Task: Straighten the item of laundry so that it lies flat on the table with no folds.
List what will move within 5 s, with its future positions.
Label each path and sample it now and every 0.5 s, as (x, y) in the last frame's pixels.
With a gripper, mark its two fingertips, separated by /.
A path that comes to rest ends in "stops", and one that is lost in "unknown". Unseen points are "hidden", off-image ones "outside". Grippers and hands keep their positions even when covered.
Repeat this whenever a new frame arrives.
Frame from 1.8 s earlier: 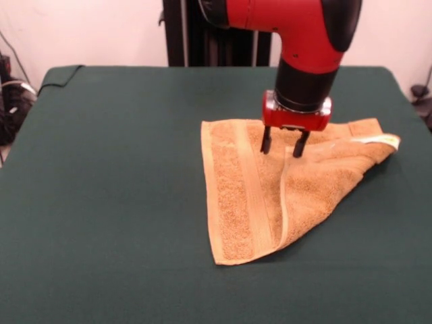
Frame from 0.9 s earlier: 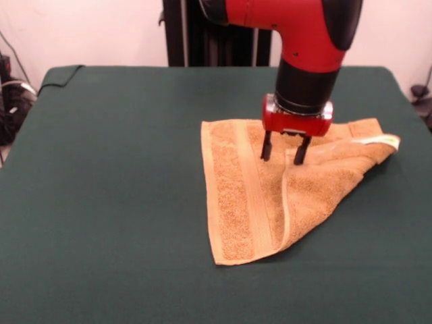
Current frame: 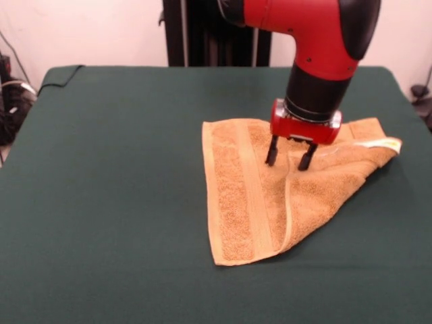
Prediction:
orange towel: (286, 180) (285, 181) (285, 181) (285, 180) (280, 175) (275, 179) (279, 189) (284, 190) (291, 189) (297, 190) (299, 192)
gripper: (299, 171)/(275, 165) (294, 171)/(294, 171) (294, 171)/(294, 171) (297, 153)/(297, 153) (294, 101)/(294, 101) (293, 117)/(293, 117) (318, 167)/(318, 167) (341, 184)/(341, 184) (397, 197)/(397, 197) (422, 229)/(422, 229) (414, 243)/(414, 243)

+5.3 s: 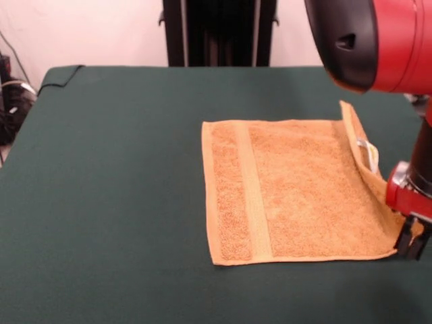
gripper: (408, 260)/(408, 260) outside outside (426, 223)/(426, 223) (361, 171)/(361, 171) (270, 110)/(270, 110) (219, 108)/(219, 108) (222, 120)/(222, 120) (248, 129)/(248, 129) (263, 131)/(263, 131) (267, 134)/(265, 133)

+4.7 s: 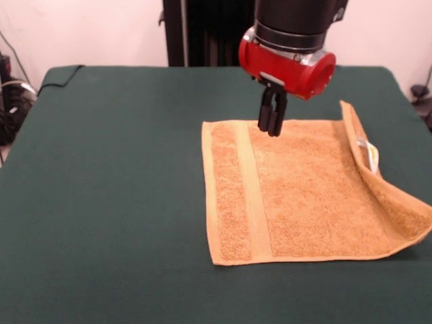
orange towel: (302, 192) (302, 192) (302, 192) (302, 192) (302, 192) (302, 192) (302, 192) (302, 192) (303, 192) (305, 191) (314, 190)
gripper: (266, 133)/(266, 133) (277, 139)/(256, 127) (301, 139)/(275, 125) (346, 135)/(317, 123) (344, 144)/(318, 132) (319, 147)/(295, 134) (306, 152)/(283, 139) (303, 164)/(281, 152) (301, 174)/(280, 161) (314, 175)/(294, 162) (346, 173)/(325, 160)

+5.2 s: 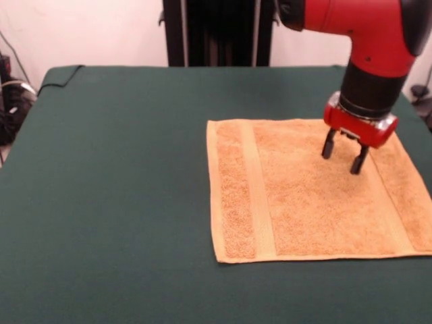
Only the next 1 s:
gripper: (351, 173)/(330, 160) (349, 162)/(328, 149) (264, 104)/(246, 90)

